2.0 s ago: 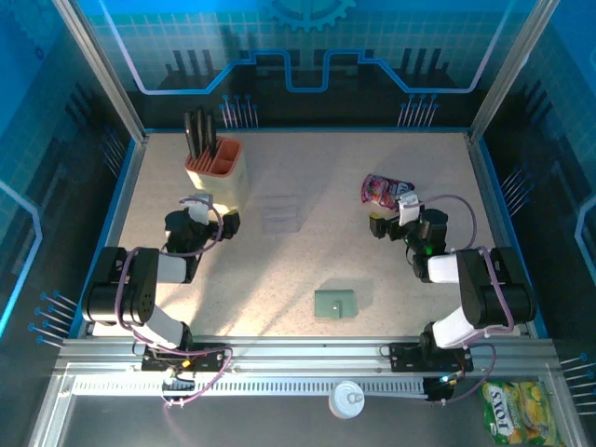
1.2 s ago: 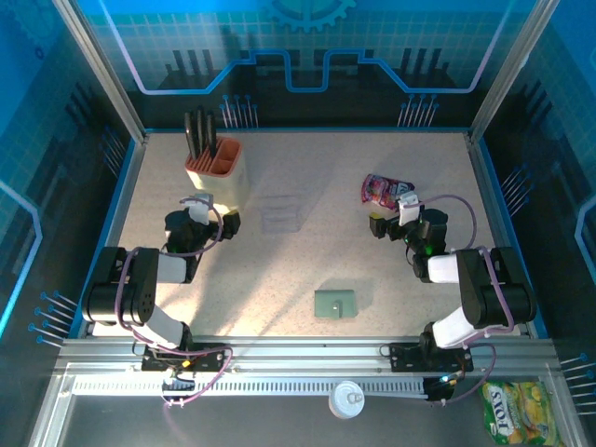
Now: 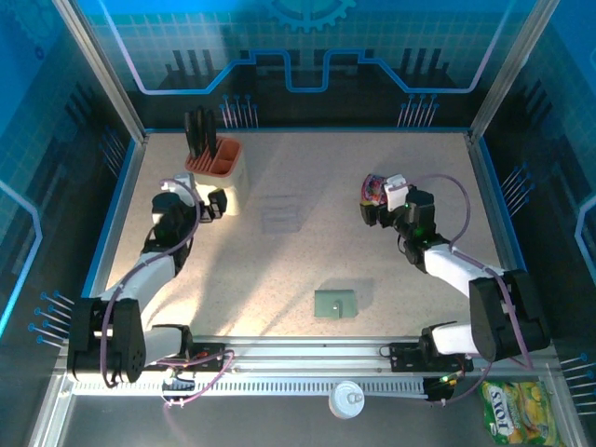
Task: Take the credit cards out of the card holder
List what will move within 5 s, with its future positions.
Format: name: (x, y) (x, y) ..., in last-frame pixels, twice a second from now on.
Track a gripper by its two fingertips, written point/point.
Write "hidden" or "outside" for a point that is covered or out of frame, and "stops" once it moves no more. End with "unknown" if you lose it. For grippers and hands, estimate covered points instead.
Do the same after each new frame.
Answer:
clear plastic card stand: (280, 213) (280, 213) (280, 213) (280, 213) (280, 213) (295, 211) (309, 208) (315, 206) stops
robot's left gripper: (188, 194)/(219, 191) (181, 196)/(210, 183) (183, 200)/(213, 189) (189, 206)/(219, 197) (192, 205)/(221, 197) (192, 205)/(221, 197) (191, 205)/(221, 196) (190, 203)/(220, 195) (190, 203)/(220, 195) (191, 202)/(221, 194) (195, 203)/(224, 195)
robot's right gripper: (367, 201)/(397, 190) (325, 192)/(353, 183) (297, 202)/(319, 196) (288, 202)/(303, 200) (290, 203)/(305, 202) (312, 200)/(326, 200) (323, 198)/(338, 197) (327, 196)/(342, 194) (321, 194)/(342, 190) (312, 271)/(336, 266) (317, 323)/(348, 318)

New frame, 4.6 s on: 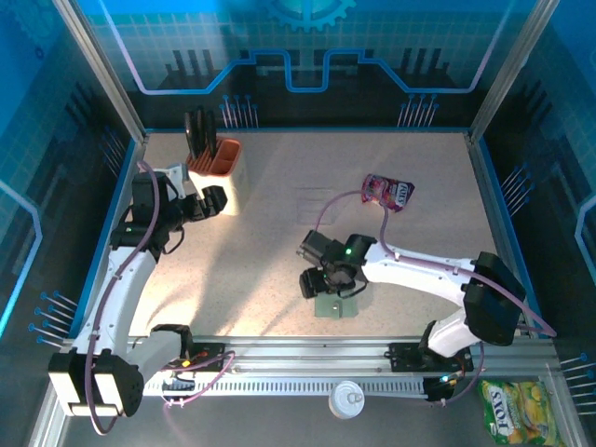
green card holder: (334, 304) (333, 302) (332, 301) (323, 298) (312, 294) (307, 292) (307, 292) (307, 291) (311, 269) (309, 255) (308, 255)
robot's left gripper: (192, 202)/(221, 194) (196, 203)/(224, 195) (196, 204)/(225, 195) (197, 204)/(225, 196) (197, 205)/(225, 196) (197, 205)/(226, 196) (197, 205)/(226, 196) (197, 205)/(226, 196) (198, 206)/(226, 197) (199, 207)/(227, 198) (207, 211)/(235, 201)
robot's right gripper: (310, 289)/(334, 284) (318, 328)/(352, 323) (311, 316)/(344, 317) (303, 291)/(335, 292) (286, 289)/(318, 283) (295, 295)/(327, 286) (292, 294)/(322, 288) (295, 295)/(320, 289) (298, 272)/(323, 269) (297, 259)/(320, 256) (294, 256)/(322, 252)

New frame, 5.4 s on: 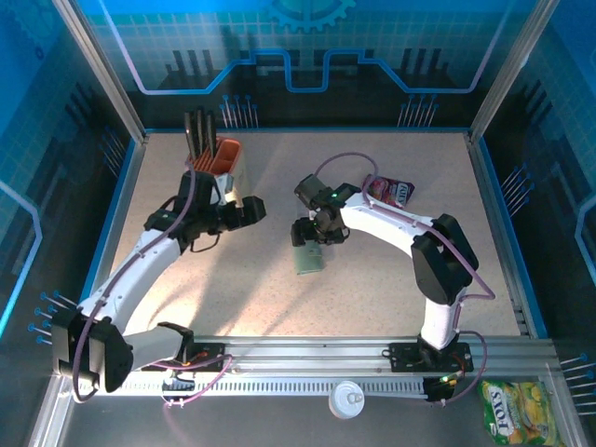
robot's left gripper: (237, 219)/(263, 211) (261, 242)/(278, 233) (266, 252)/(279, 242) (269, 249)/(281, 240) (276, 247)/(282, 241) (282, 256)/(286, 252) (293, 261)/(294, 259) (298, 260)/(299, 259) stops
robot's right gripper: (300, 243)/(325, 241) (305, 247)/(319, 245) (305, 249)/(316, 247) (304, 255)/(315, 252) (306, 255)/(313, 253) (309, 254)/(310, 253) (309, 253)/(309, 253) (308, 253)/(309, 253) (311, 253)/(311, 253) (328, 253)/(328, 253) (335, 256)/(337, 256)

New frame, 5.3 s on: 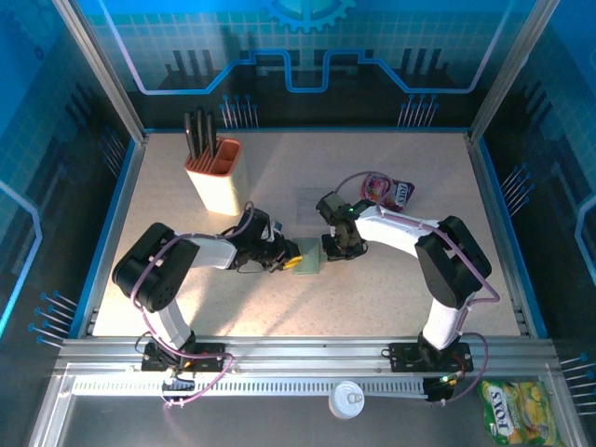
robot's left gripper: (298, 260)/(301, 257) (297, 261)/(301, 257) (296, 261)/(301, 256) (294, 245)/(299, 241) (282, 235)/(288, 232) (282, 235)/(288, 231) (286, 245)/(290, 243) (288, 253)/(290, 252) (284, 255)/(285, 254) (281, 255)/(281, 254) (280, 255)/(280, 255)
robot's right gripper: (333, 258)/(339, 257) (322, 260)/(328, 260) (322, 259)/(325, 259) (325, 252)/(326, 252) (325, 243)/(326, 243) (317, 241)/(318, 241) (336, 246)/(338, 246) (349, 253)/(350, 253) (344, 255)/(345, 254) (342, 255)/(343, 255) (342, 256)/(350, 254)

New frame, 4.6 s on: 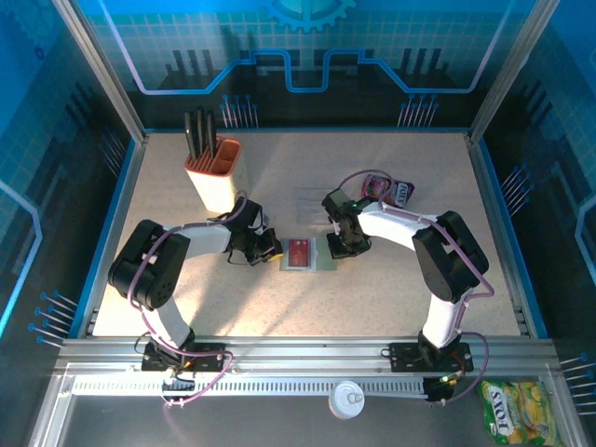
robot's left gripper: (281, 255)/(281, 254) (280, 255)/(280, 255) (279, 255)/(279, 255) (277, 255)/(277, 255) (274, 250)/(277, 249) (281, 245)/(285, 243) (292, 251)/(293, 251) (291, 256)/(291, 255) stops
robot's right gripper: (342, 255)/(343, 255) (343, 256)/(352, 254) (351, 257)/(364, 255) (353, 257)/(365, 256) (354, 253)/(368, 251) (329, 242)/(343, 242) (310, 243)/(322, 245) (303, 247)/(314, 249) (301, 249)/(311, 252) stops

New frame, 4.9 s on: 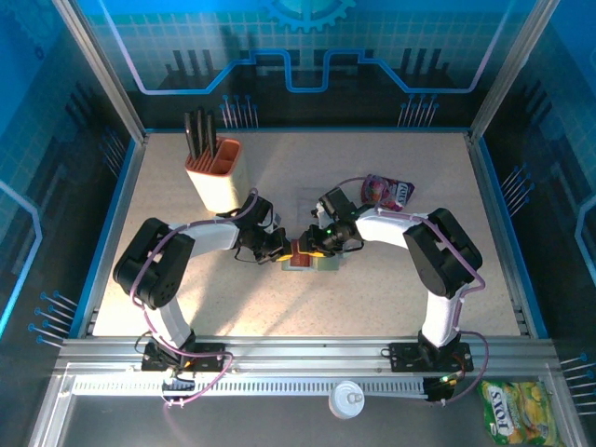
robot's left gripper: (291, 256)/(291, 256) (289, 256)/(291, 256) (293, 244)/(293, 244) (290, 252)/(291, 252) (290, 252)/(291, 252) (290, 252)/(290, 252) (290, 250)/(290, 250) (298, 252)/(298, 252) stops

